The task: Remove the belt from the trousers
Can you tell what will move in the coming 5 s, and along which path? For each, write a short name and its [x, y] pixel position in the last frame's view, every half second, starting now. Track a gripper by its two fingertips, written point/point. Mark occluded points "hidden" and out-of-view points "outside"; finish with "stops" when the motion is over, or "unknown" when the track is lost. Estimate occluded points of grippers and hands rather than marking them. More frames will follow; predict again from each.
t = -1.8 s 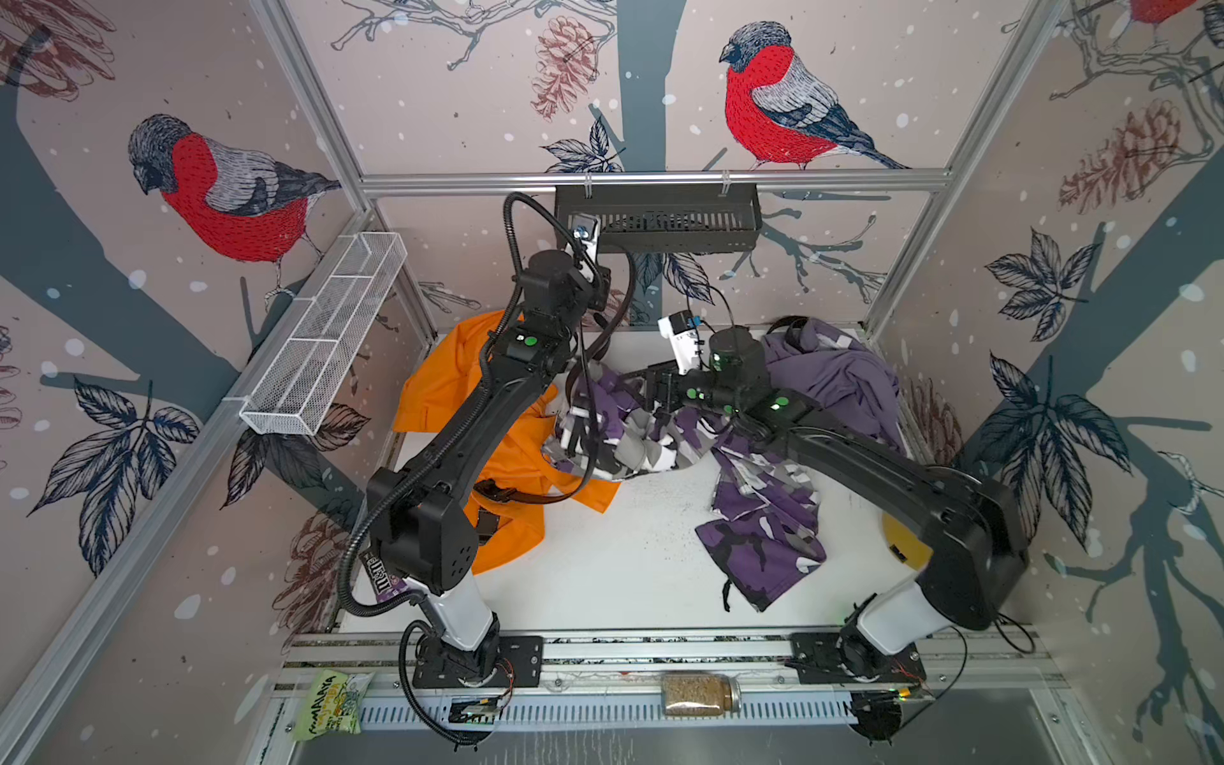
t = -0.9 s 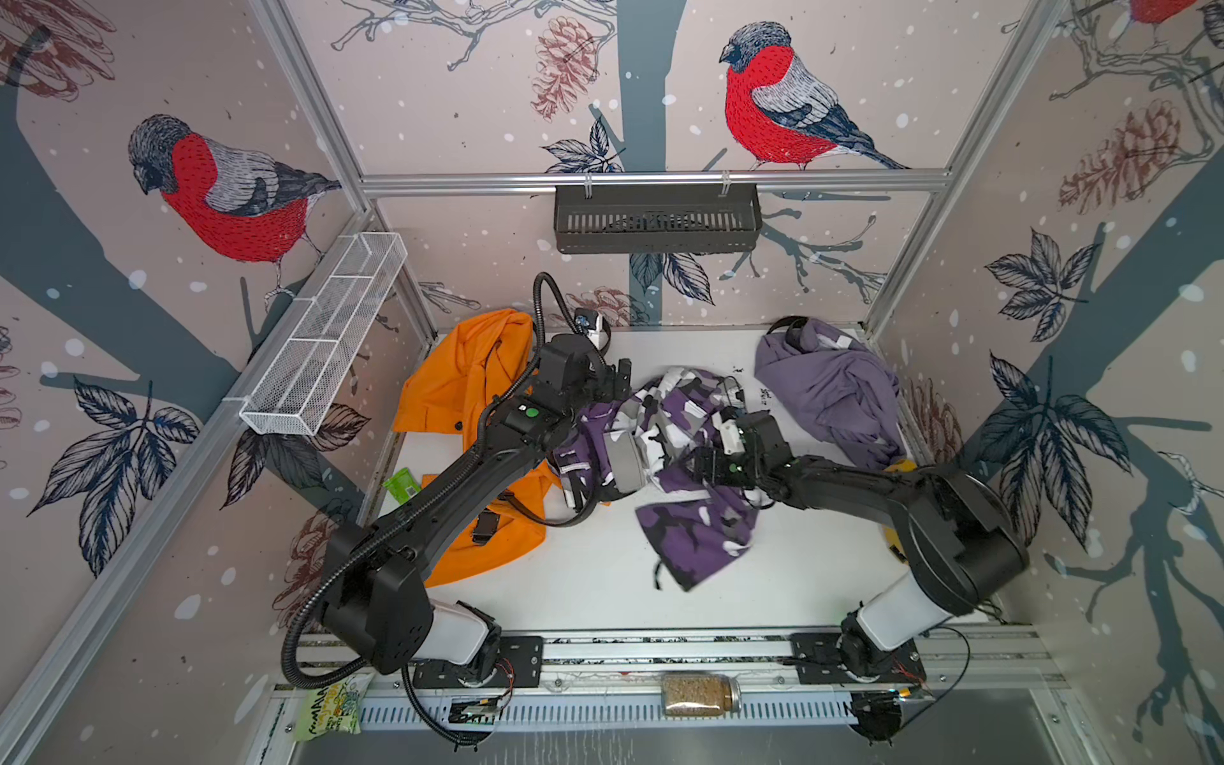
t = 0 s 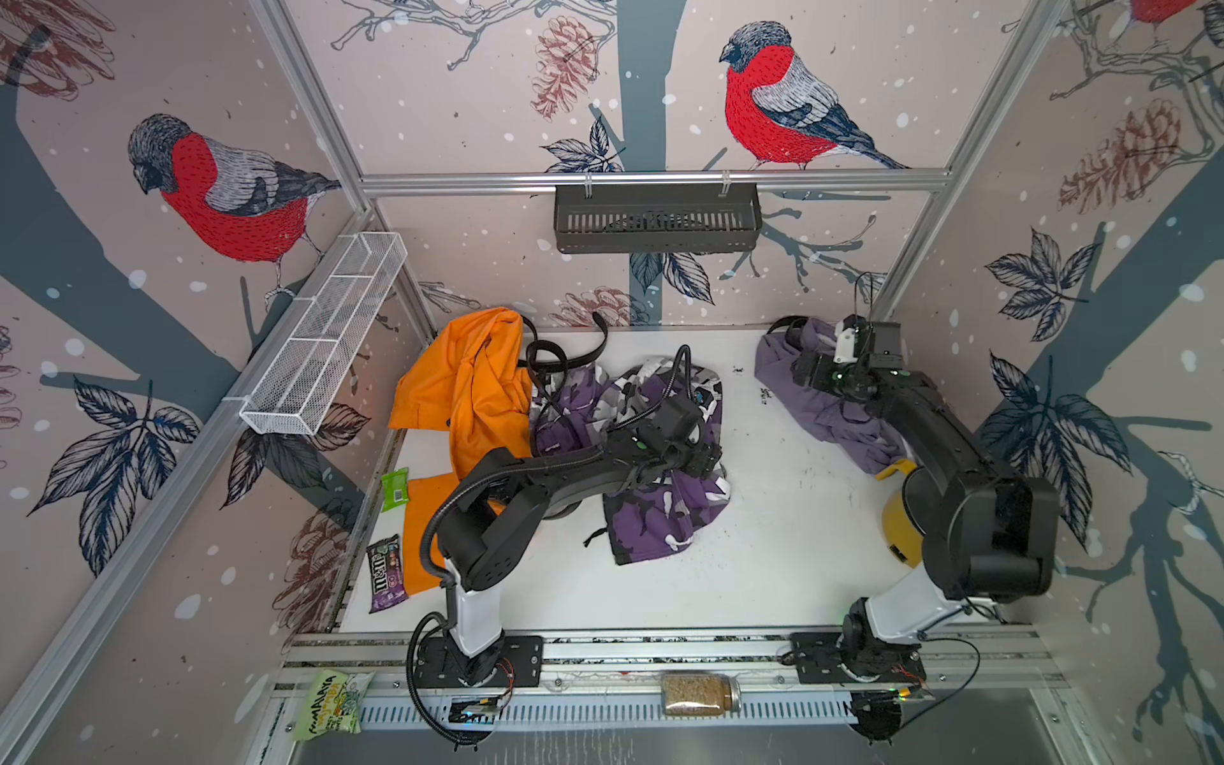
plain lilac trousers: [832, 388] [832, 388] [800, 395] [769, 402] [732, 456] [725, 467] [725, 467] [716, 484] stops
wide black belt with metal buckle: [803, 331] [803, 331] [795, 324] [786, 317] [749, 376] [745, 391] [746, 384] [694, 393] [674, 400] stops
robot's left gripper: [689, 439]/[720, 455] [657, 463]/[683, 473] [648, 453]/[676, 462] [616, 449]/[646, 453] [597, 448]/[628, 449] [599, 450]/[628, 452] [599, 450]/[629, 451] [584, 428]/[621, 427] [545, 423]/[591, 421] [700, 473]/[740, 500] [703, 505]/[739, 537]
robot's right gripper: [791, 367]/[833, 379] [824, 350]/[864, 366] [818, 342]/[821, 343] [720, 382]/[723, 381] [722, 400]/[768, 401] [730, 381]/[768, 383] [728, 394]/[729, 394] [690, 355]/[694, 354] [649, 455]/[687, 436] [704, 441]/[741, 430] [701, 432]/[714, 428]

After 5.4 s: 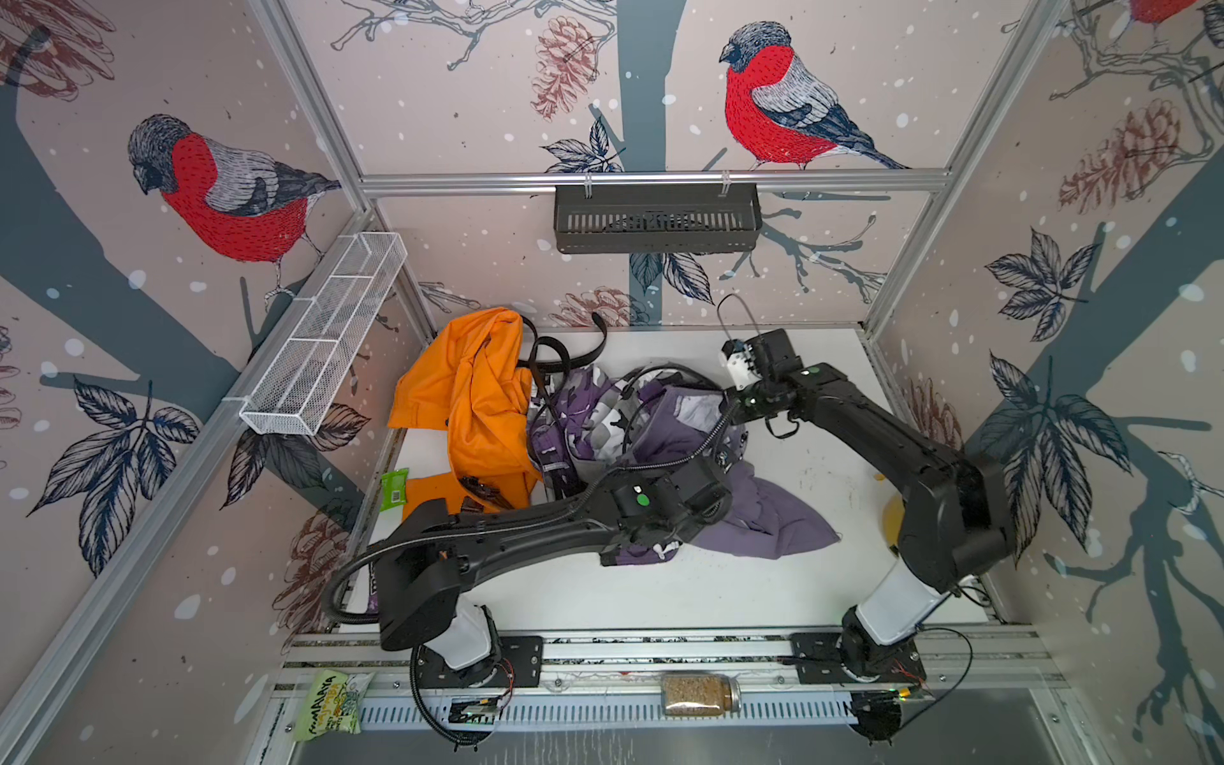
plain lilac trousers: [715, 480] [715, 480] [715, 480] [708, 503] [703, 505] [700, 507] [699, 497] [700, 498] stops
wide black belt with metal buckle: [681, 394] [711, 391] [740, 388] [713, 459] [692, 453] [673, 448] [671, 427] [684, 427] [683, 428] [687, 430] [696, 441]
robot's left gripper: [688, 488]/[692, 492] [674, 275]/[678, 280] [658, 428]/[661, 433] [637, 488]/[640, 491] [623, 470]/[626, 473] [613, 455]/[616, 458] [579, 398]/[623, 431] [653, 431]/[688, 461] [611, 448]/[616, 448] [612, 409]/[659, 441] [653, 394]/[675, 420]
robot's right gripper: [721, 407]/[725, 406] [818, 262]/[824, 261] [790, 440]/[795, 440] [736, 474]/[776, 453] [680, 523]/[710, 472] [701, 471]/[709, 456] [714, 455]/[724, 435] [712, 454]/[722, 434] [721, 450]/[731, 432] [707, 447]/[717, 429] [701, 457]/[709, 439]

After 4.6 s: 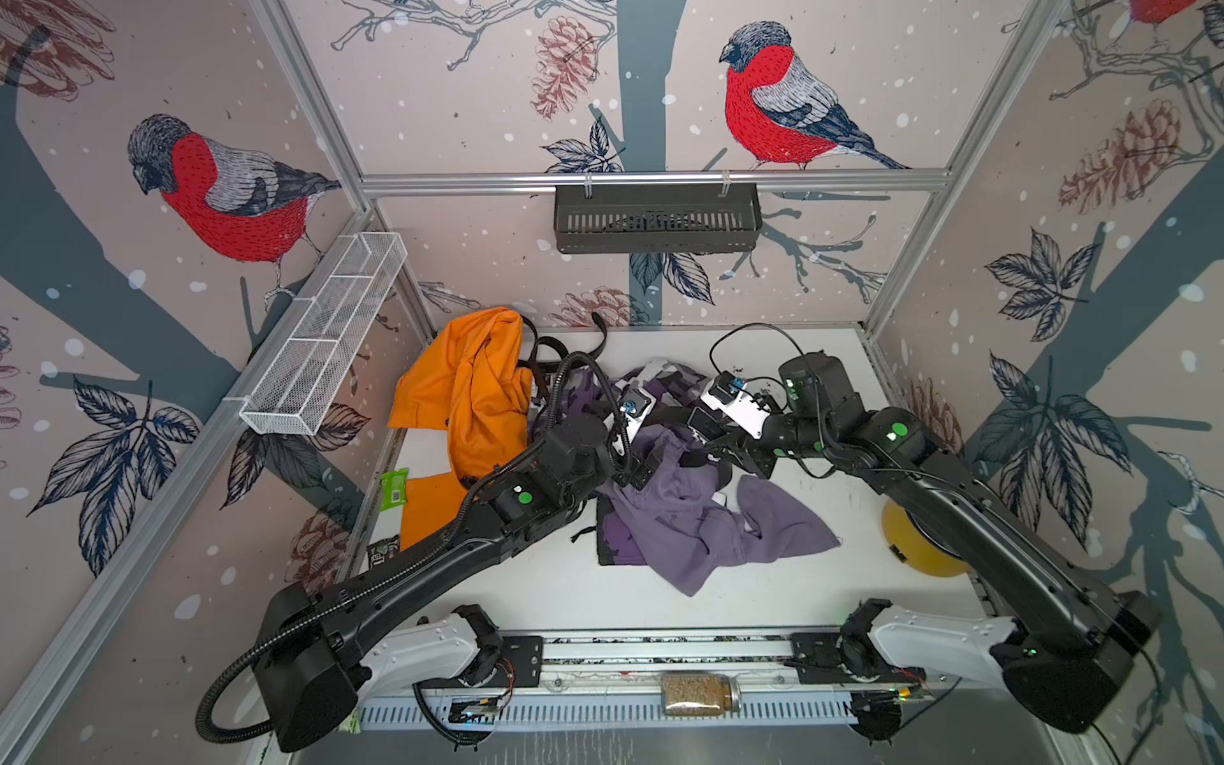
wide black belt with metal buckle: [688, 430] [698, 444] [698, 470] [694, 465] [692, 460] [689, 468] [686, 492] stops
robot's left gripper: [620, 406]/[664, 442] [661, 408]/[669, 417] [653, 452]/[656, 454] [655, 452]/[658, 455] [650, 451]/[653, 453] [648, 450]/[651, 453] [638, 470]/[641, 472] [649, 469]/[651, 472] [649, 468]/[651, 470] [649, 467]/[651, 470] [640, 465]/[643, 467]
robot's right gripper: [706, 448]/[715, 430] [704, 455]/[711, 439] [690, 475]/[701, 455] [677, 471]/[700, 431] [667, 468]/[683, 431] [671, 461]/[681, 438] [677, 500]/[684, 485] [668, 498]/[689, 469] [677, 506]/[700, 470] [682, 497]/[700, 473] [688, 491]/[699, 475]

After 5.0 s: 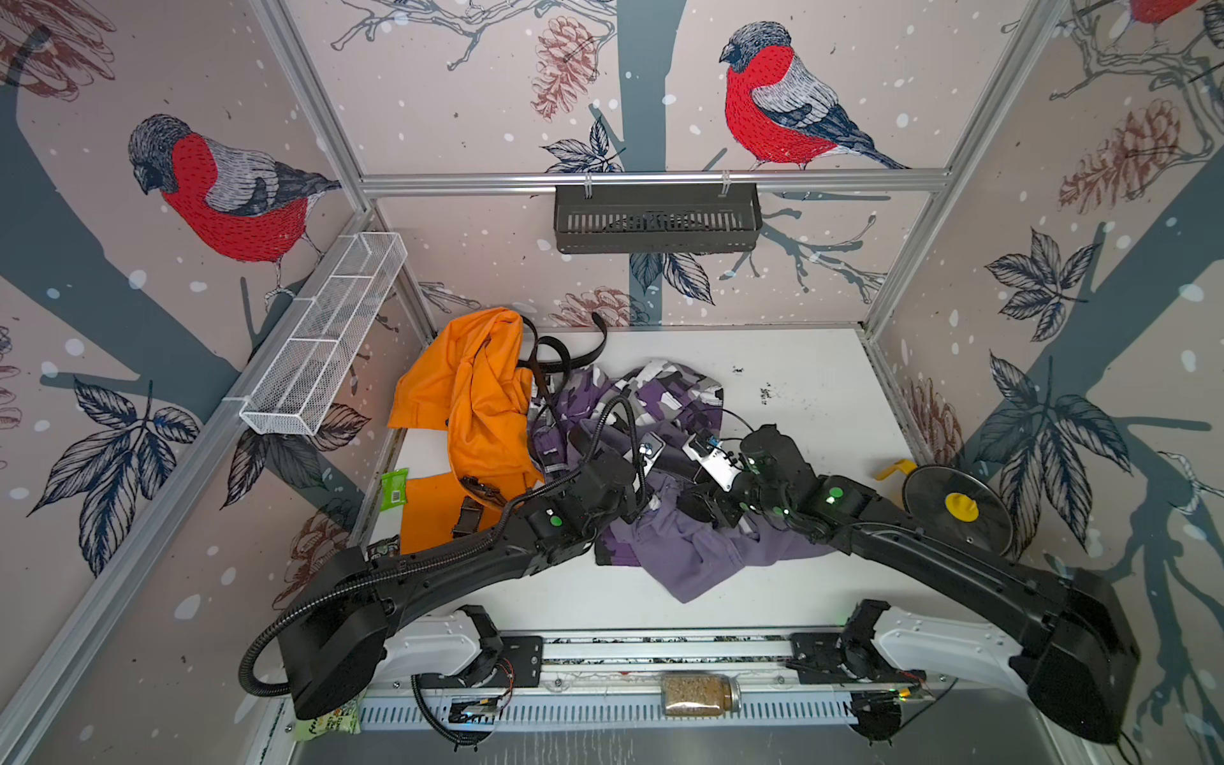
wide black belt with metal buckle: [692, 490] [664, 470] [643, 451] [657, 439] [673, 443] [680, 437] [661, 419] [652, 415] [682, 425] [712, 432] [715, 439]
robot's left gripper: [640, 465]/[643, 467] [586, 436]/[589, 437] [543, 438]/[547, 438] [541, 425]/[586, 430] [606, 399]/[653, 440] [657, 386]/[674, 410] [540, 359]/[544, 360] [535, 359]/[589, 371] [610, 384]/[653, 419] [674, 418]/[708, 466] [704, 424]/[738, 456]
robot's right gripper: [688, 491]/[699, 475] [689, 476]/[699, 460] [700, 468]/[711, 452] [704, 459]/[716, 443] [706, 457]/[717, 441] [705, 460]/[716, 444] [710, 466]/[721, 450] [717, 443]/[730, 429] [726, 403]/[741, 390] [731, 382]/[747, 369] [728, 379]/[743, 366]

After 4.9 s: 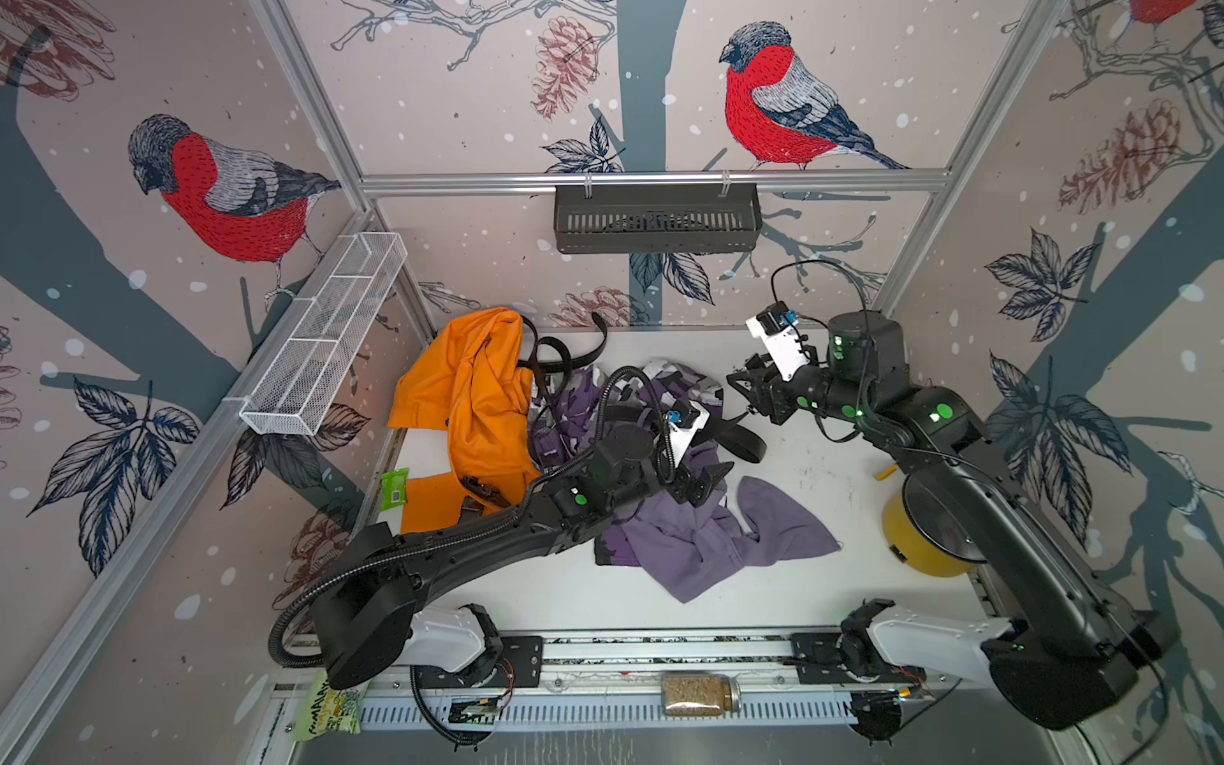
plain lilac trousers: [704, 514] [704, 518] [706, 524] [702, 517] [694, 495] [698, 498] [702, 511] [698, 520] [711, 470] [733, 419] [738, 481]
wide black belt with metal buckle: [715, 438] [715, 444] [700, 472] [683, 499] [639, 462] [619, 457] [613, 493] [604, 534] [614, 482] [639, 417] [621, 472]
robot's left gripper: [698, 431]/[733, 465] [732, 418]/[744, 429] [671, 441]/[674, 444] [612, 477]/[615, 479] [593, 428]/[597, 430] [572, 316]/[577, 318] [562, 412]/[565, 414] [548, 459]/[551, 459] [547, 456]/[550, 457] [549, 338]/[554, 339] [582, 383]/[586, 384]
robot's right gripper: [729, 378]/[745, 365] [723, 383]/[738, 370] [743, 389]/[778, 366] [675, 446]/[700, 427] [693, 401]/[695, 400] [808, 395]/[809, 395] [735, 451]/[772, 448] [637, 460]/[668, 439] [648, 474]/[650, 471] [781, 324]/[784, 323] [770, 436]/[787, 437]

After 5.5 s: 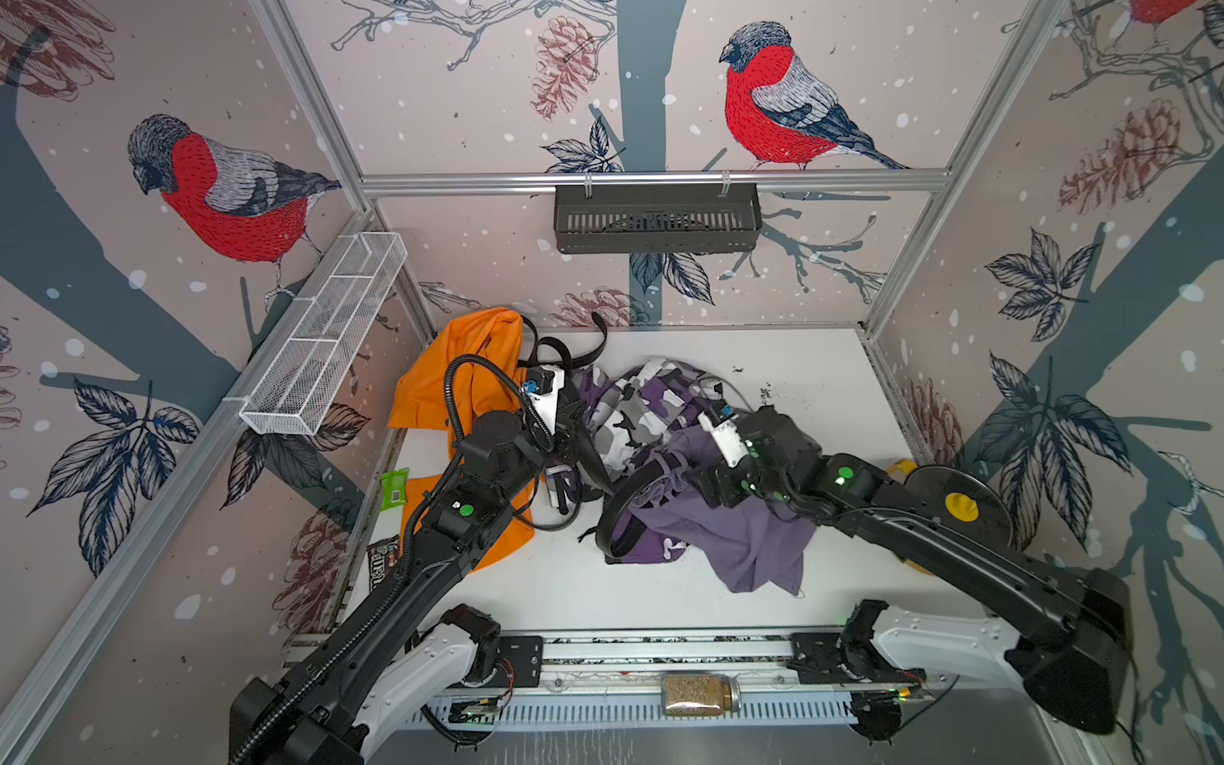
plain lilac trousers: [738, 495] [738, 495] [741, 492] [745, 486] [754, 488] [764, 491] stops
wide black belt with metal buckle: [618, 484] [618, 484] [633, 467] [655, 441] [662, 430] [668, 422] [673, 444] [677, 481] [679, 507] [679, 516] [676, 522]
robot's left gripper: [582, 400]/[585, 401] [579, 405]/[582, 406] [576, 406]/[579, 407] [565, 401]/[569, 403] [535, 388]/[539, 389] [485, 388]/[490, 389] [456, 405]/[461, 405] [515, 449]/[532, 449] [605, 427]/[654, 449] [743, 453]/[772, 481] [747, 468]/[748, 469]
robot's right gripper: [688, 476]/[722, 455] [667, 490]/[697, 464] [683, 442]/[699, 434] [743, 391]/[750, 390] [820, 379]/[826, 379] [837, 397]/[842, 398] [851, 409]/[856, 409] [832, 411]/[837, 411] [824, 411]/[830, 411] stops

